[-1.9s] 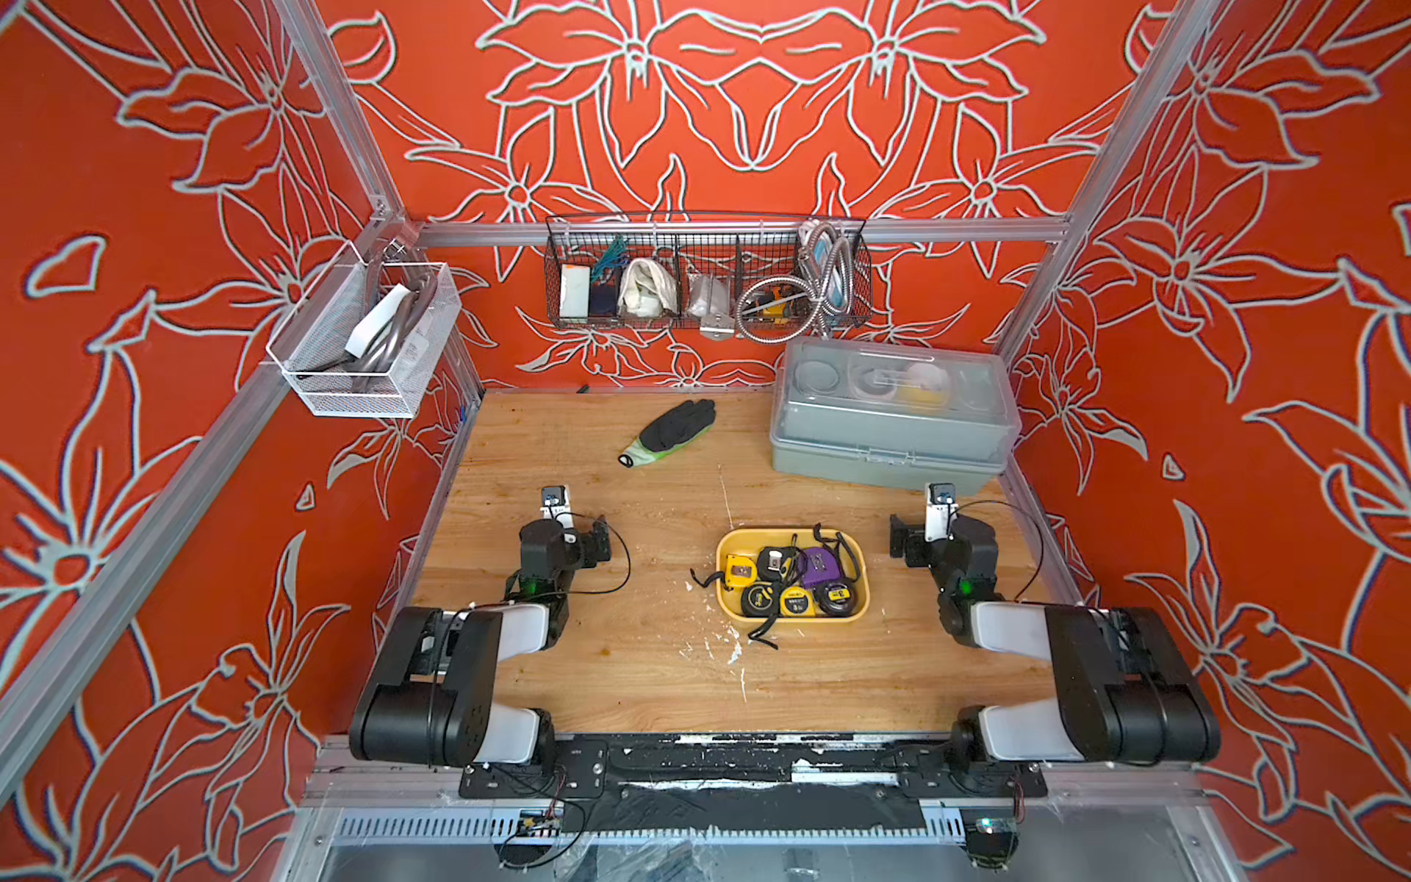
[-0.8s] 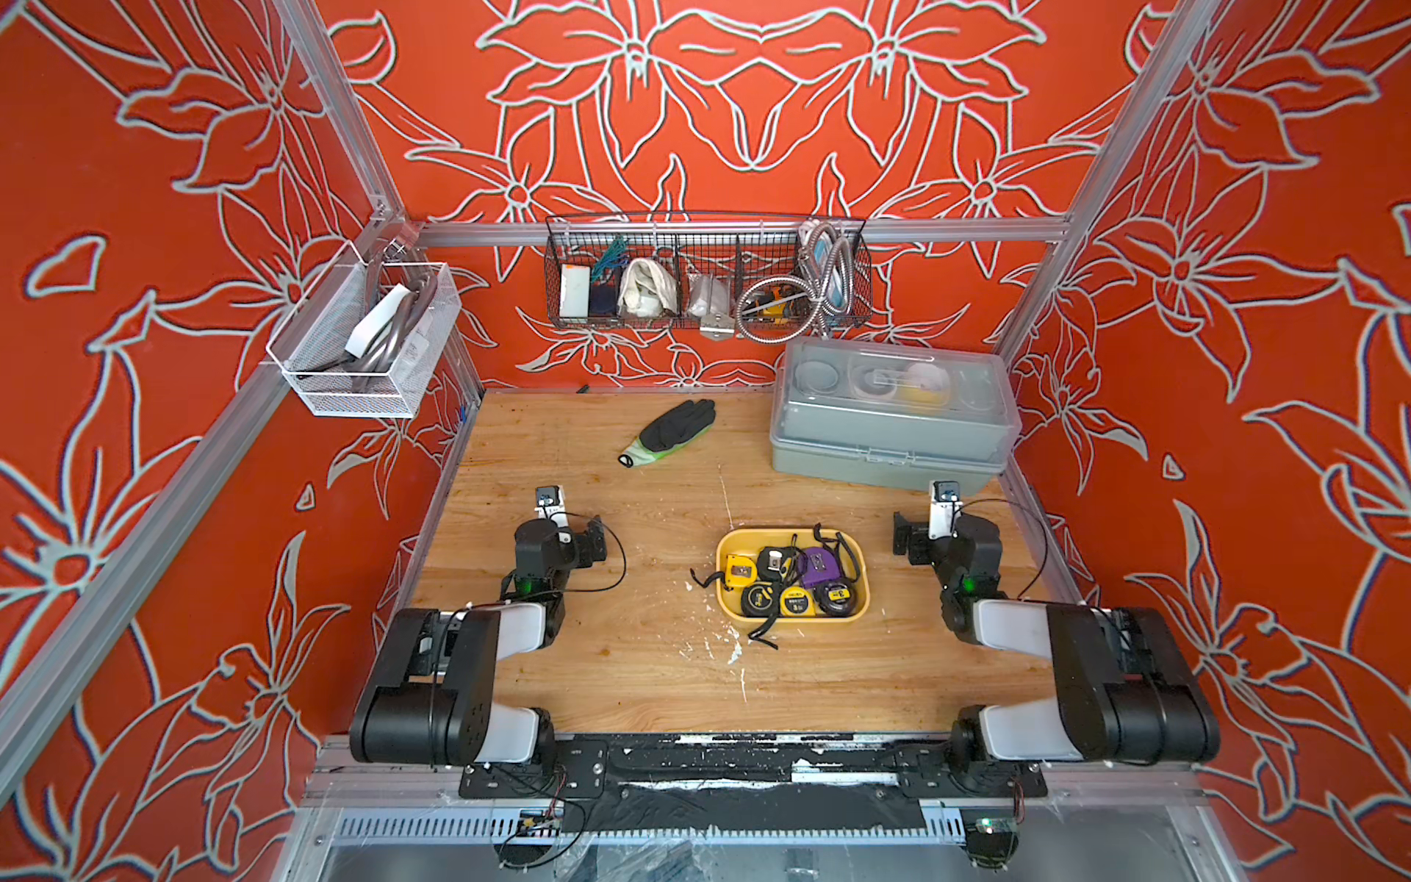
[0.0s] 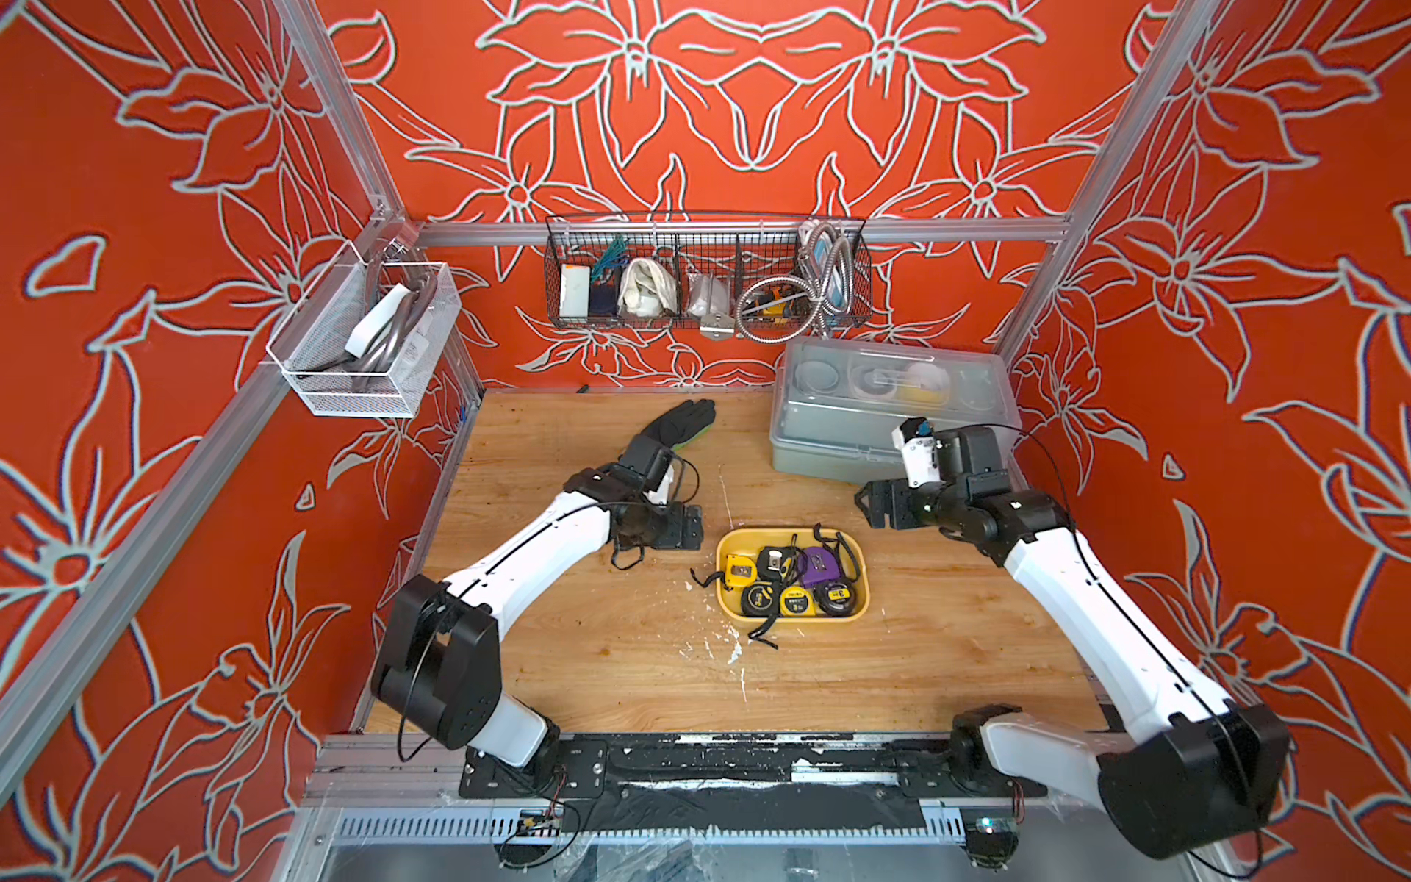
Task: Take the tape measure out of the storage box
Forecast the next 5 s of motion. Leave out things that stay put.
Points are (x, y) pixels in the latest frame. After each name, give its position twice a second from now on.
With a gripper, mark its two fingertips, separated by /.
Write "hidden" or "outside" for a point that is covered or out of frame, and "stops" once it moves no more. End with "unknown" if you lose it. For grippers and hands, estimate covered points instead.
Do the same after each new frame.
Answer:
robot's left gripper: (647, 538)/(699, 537) (685, 559)/(724, 559) (698, 557)/(718, 557) (667, 543)/(712, 549) (709, 542)/(758, 560) (733, 550)/(775, 568) (734, 548)/(772, 563) (731, 533)/(768, 546) (738, 546)/(777, 559) (741, 556)/(775, 569) (740, 554)/(770, 568)
robot's right gripper: (858, 499)/(909, 494) (804, 556)/(850, 543) (804, 560)/(849, 548) (808, 562)/(857, 548) (842, 542)/(893, 538) (844, 549)/(895, 545) (847, 548)/(898, 545) (847, 552)/(897, 549) (848, 554)/(899, 551) (848, 553)/(899, 549) (837, 559)/(883, 557)

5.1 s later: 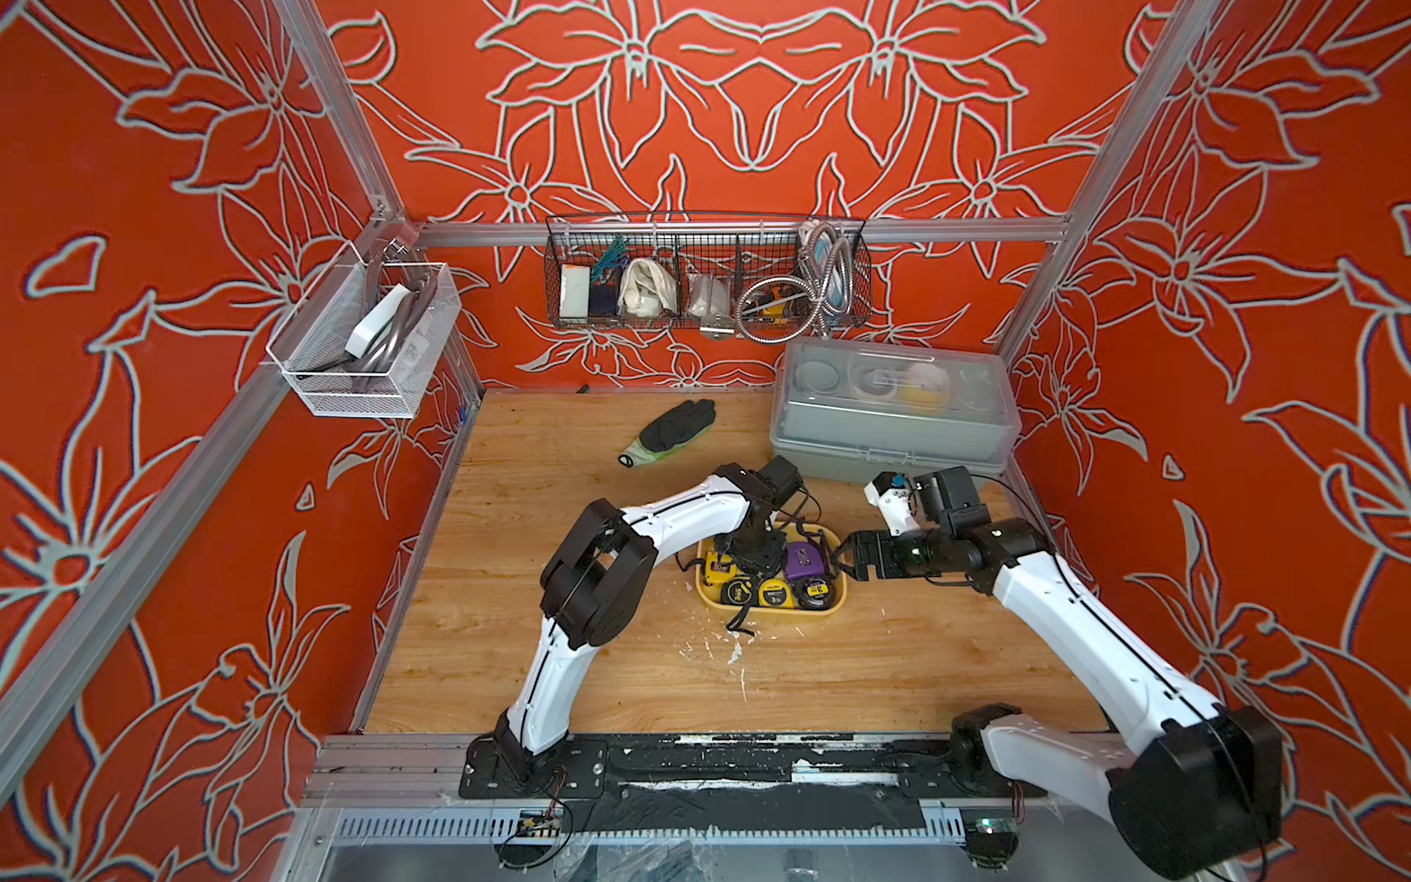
black tape measure with yellow trim: (761, 556) (758, 545) (763, 545) (770, 539) (865, 520) (923, 543) (924, 573) (932, 578) stops
robot's left gripper: (738, 552)/(769, 566) (746, 530)/(774, 552) (752, 529)/(779, 554) (758, 523)/(785, 549) (754, 481)/(803, 517) (754, 541)/(802, 567) (776, 545)/(826, 570) (775, 553)/(824, 578) (774, 555)/(823, 576) (770, 558)/(806, 573) (771, 530)/(796, 546)
robot's right gripper: (833, 558)/(877, 556) (801, 532)/(827, 536) (775, 527)/(790, 536) (764, 529)/(769, 534) (843, 487)/(848, 495) (918, 546)/(925, 559) (916, 564)/(930, 581) (921, 544)/(956, 582) (924, 539)/(959, 576) (905, 540)/(940, 572) (864, 540)/(891, 561)

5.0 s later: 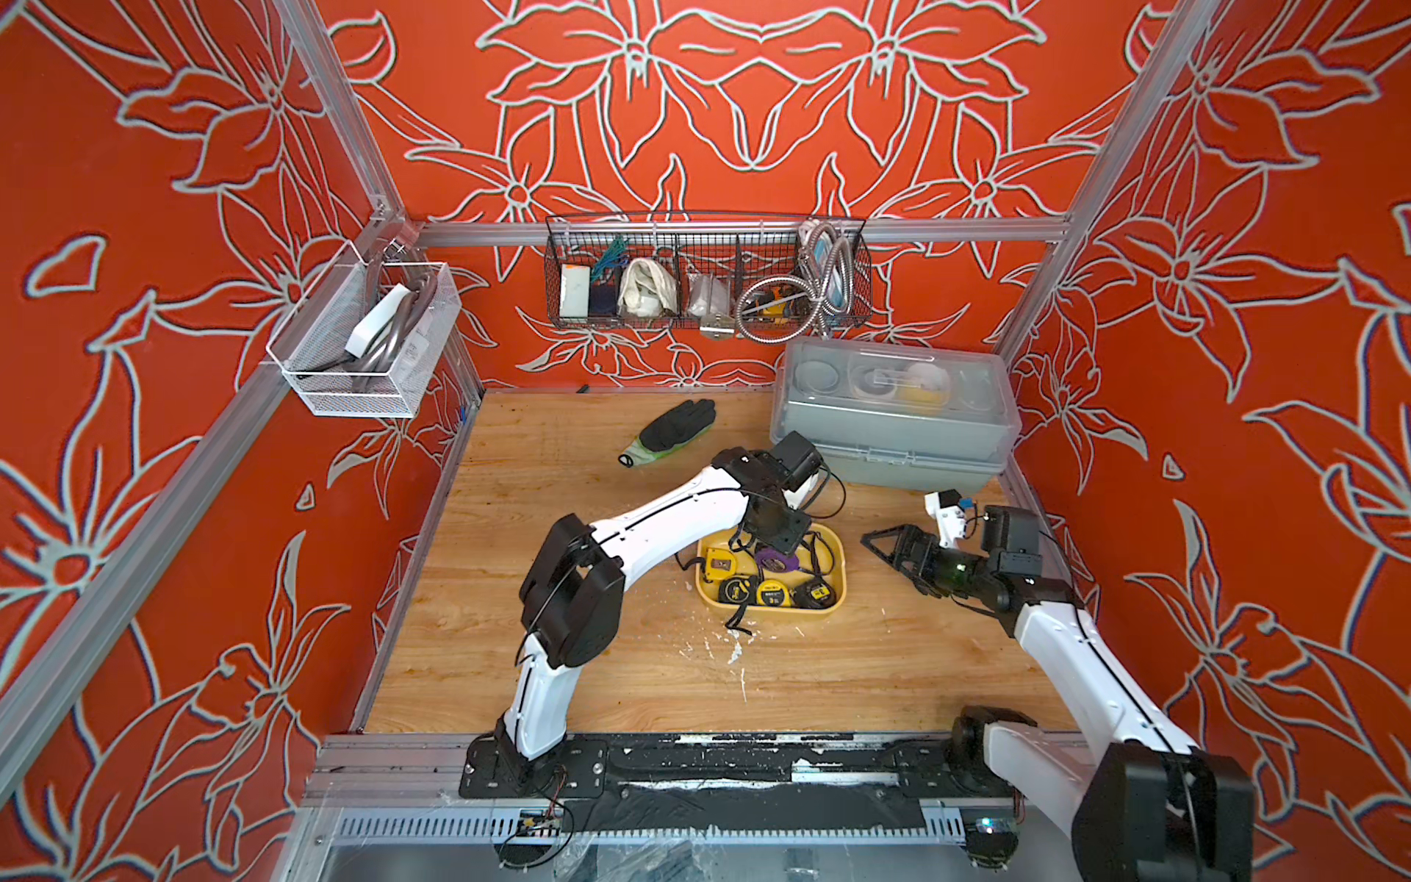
purple tape measure: (778, 558) (780, 553) (780, 551) (776, 543) (774, 524) (776, 547) (778, 545) (772, 542) (815, 541) (874, 550) (876, 553)
robot's left gripper: (771, 530)/(796, 546) (758, 535)/(803, 566) (748, 542)/(787, 569) (751, 544)/(783, 564) (759, 521)/(793, 531) (766, 551)/(800, 553) (770, 557)/(803, 557) (765, 558)/(799, 554) (727, 494)/(779, 502) (711, 538)/(762, 559) (699, 544)/(749, 567)
robot's right gripper: (864, 540)/(891, 561) (848, 540)/(876, 558) (849, 541)/(879, 558) (846, 543)/(872, 560) (826, 557)/(847, 555) (801, 579)/(824, 552) (777, 572)/(789, 552) (774, 564)/(784, 551) (821, 554)/(834, 549) (878, 556)/(889, 567) (871, 558)/(881, 570)

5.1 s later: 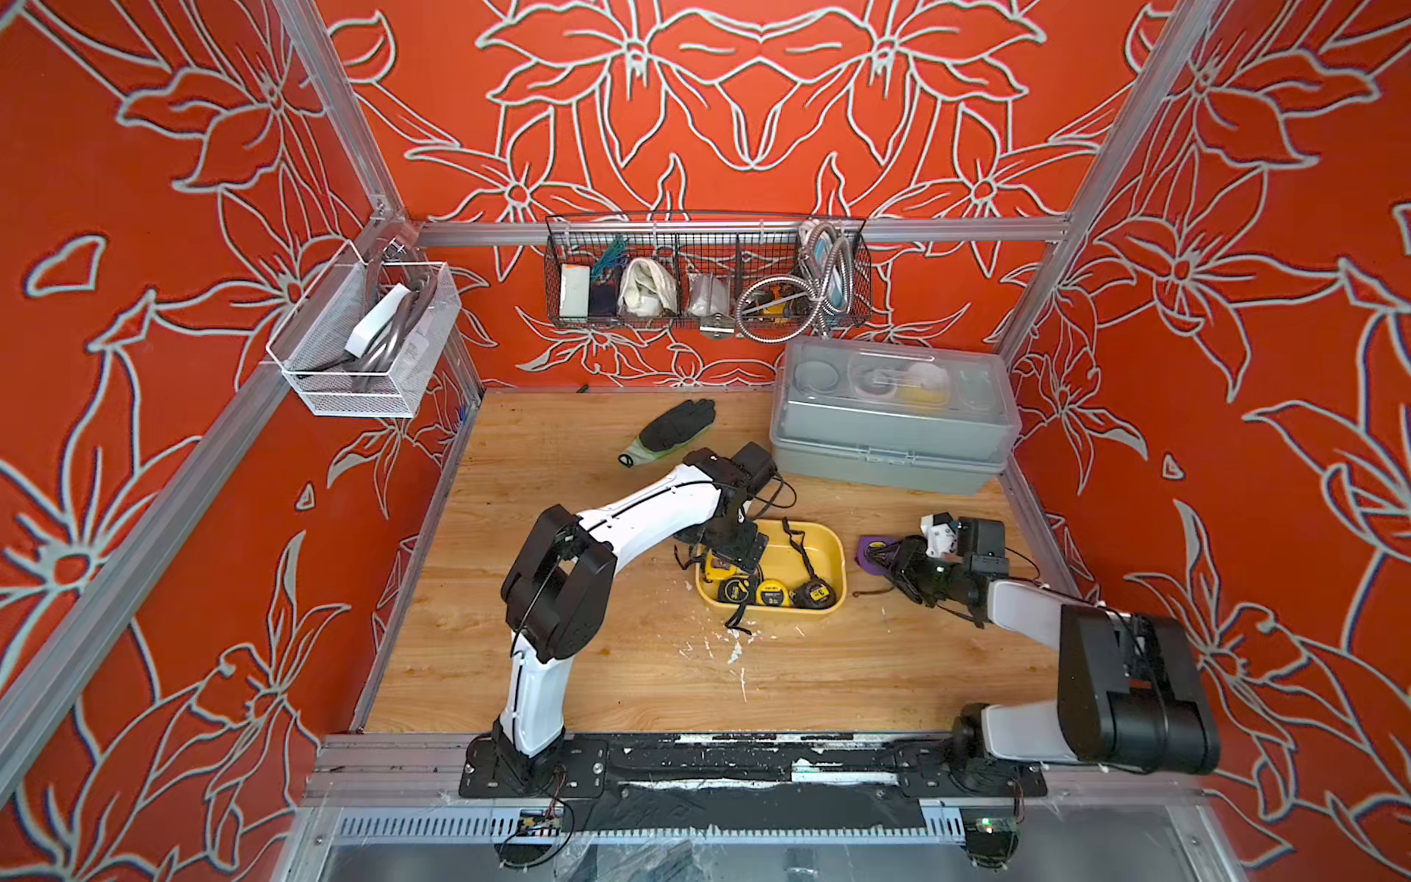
robot's left gripper: (700, 544)/(749, 567) (719, 542)/(769, 569) (706, 560)/(755, 582) (709, 564)/(759, 580) (722, 564)/(765, 579) (727, 562)/(762, 575) (729, 559)/(755, 571) (730, 547)/(755, 563) (736, 560)/(759, 579) stops
robot's right gripper: (870, 554)/(884, 571) (882, 513)/(915, 539) (880, 524)/(915, 548) (880, 526)/(915, 548) (880, 526)/(915, 548) (880, 530)/(915, 552) (870, 535)/(901, 554) (812, 540)/(834, 548) (783, 508)/(800, 517) (760, 519)/(771, 526) (763, 535)/(771, 542)

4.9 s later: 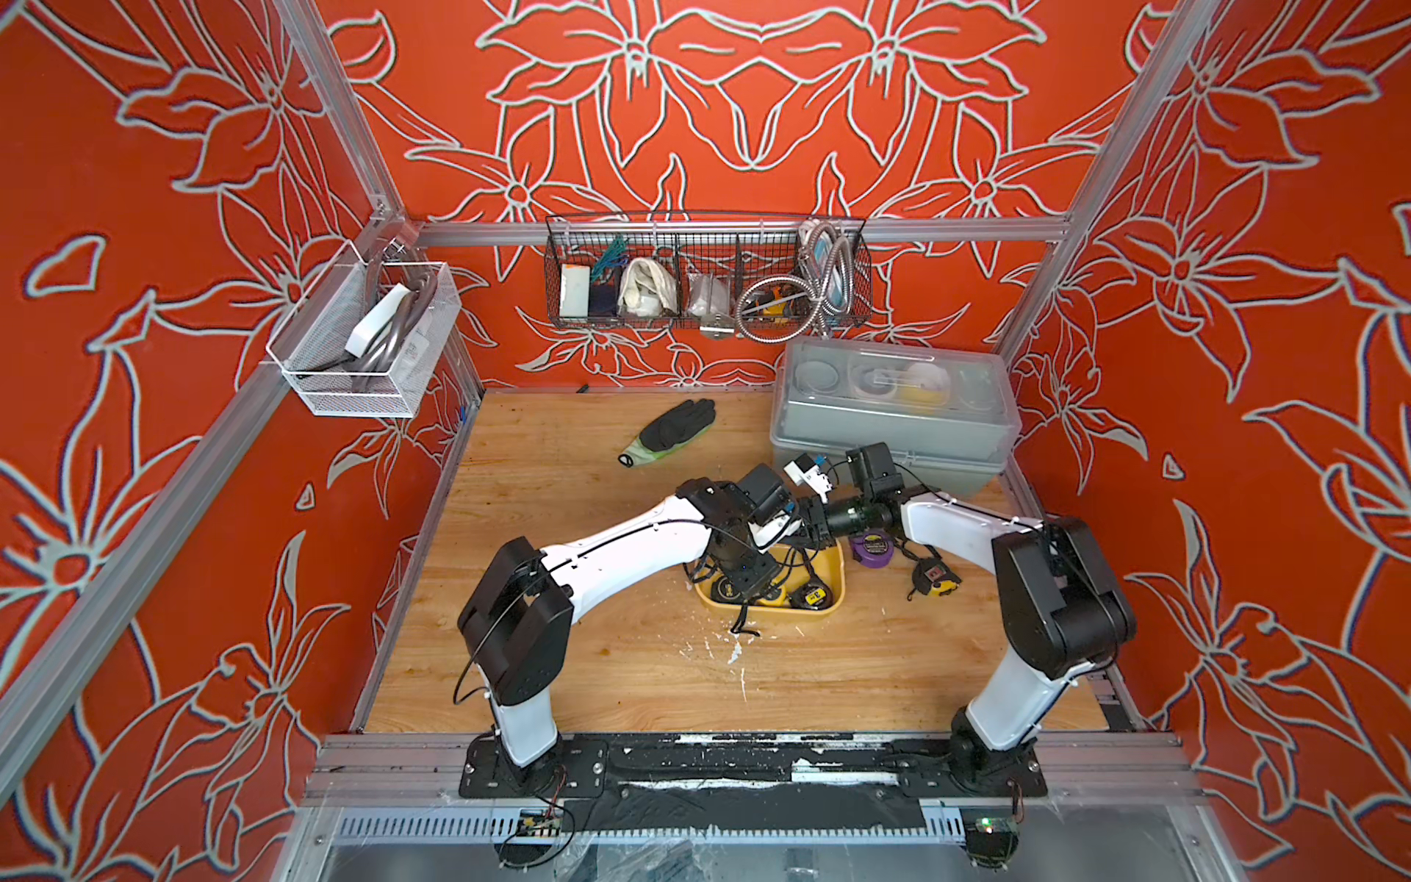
yellow tape measure: hidden hidden hidden hidden (763, 525) (778, 504) (884, 507) (880, 615) stops
robot's left gripper: (741, 561)/(762, 584) (734, 549)/(755, 573) (744, 545)/(764, 568) (743, 543)/(770, 574) (716, 506)/(762, 542) (702, 532)/(748, 562) (710, 541)/(756, 570) (702, 560)/(749, 587) (698, 571)/(742, 595) stops
robot's right gripper: (762, 532)/(770, 539) (758, 533)/(763, 544) (756, 548)/(760, 557) (755, 543)/(758, 547) (754, 532)/(757, 536) (779, 501)/(782, 504) (886, 503)/(891, 509) (883, 606)/(889, 616) (884, 601)/(899, 621) (894, 554)/(926, 585) (894, 548)/(924, 579)

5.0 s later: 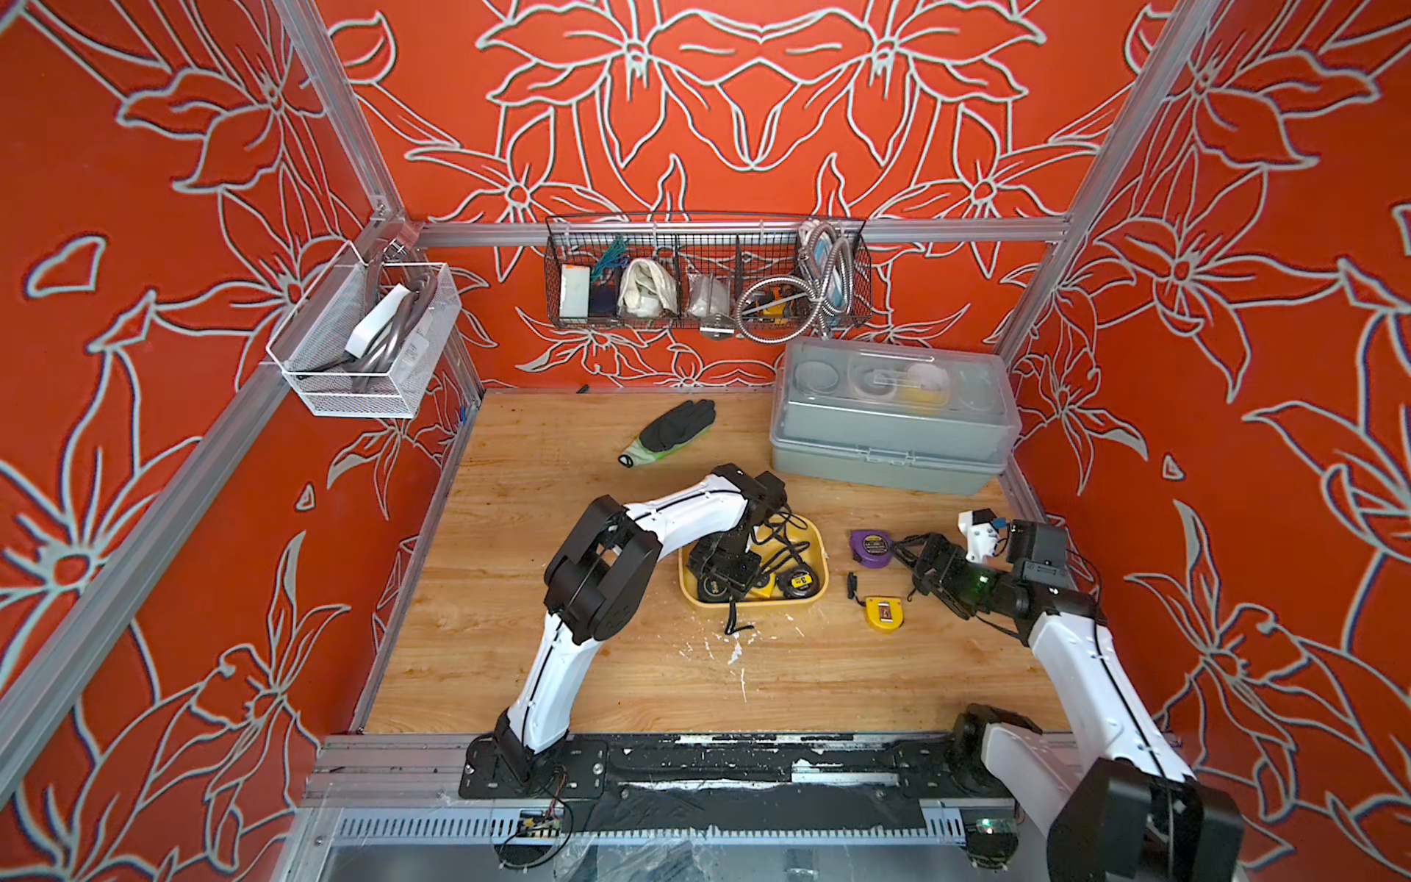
round black tape measure: (714, 587) (717, 564) (718, 563) (720, 557) (731, 538) (738, 530) (742, 527) (743, 522) (800, 528) (886, 564) (877, 564)
robot's left gripper: (704, 580)/(734, 597) (704, 556)/(737, 571) (708, 558)/(739, 570) (706, 558)/(738, 570) (723, 527)/(759, 535) (723, 530)/(760, 530) (730, 528)/(766, 521) (727, 520)/(765, 512) (708, 482)/(765, 487) (726, 550)/(776, 574) (737, 546)/(785, 569)
robot's right gripper: (894, 548)/(924, 579) (891, 551)/(921, 582) (883, 553)/(912, 581) (850, 571)/(875, 585) (808, 573)/(831, 570) (750, 557)/(772, 542) (734, 531)/(751, 523) (731, 527)/(738, 524) (825, 504)/(833, 507) (875, 566)/(883, 577) (865, 569)/(873, 579)

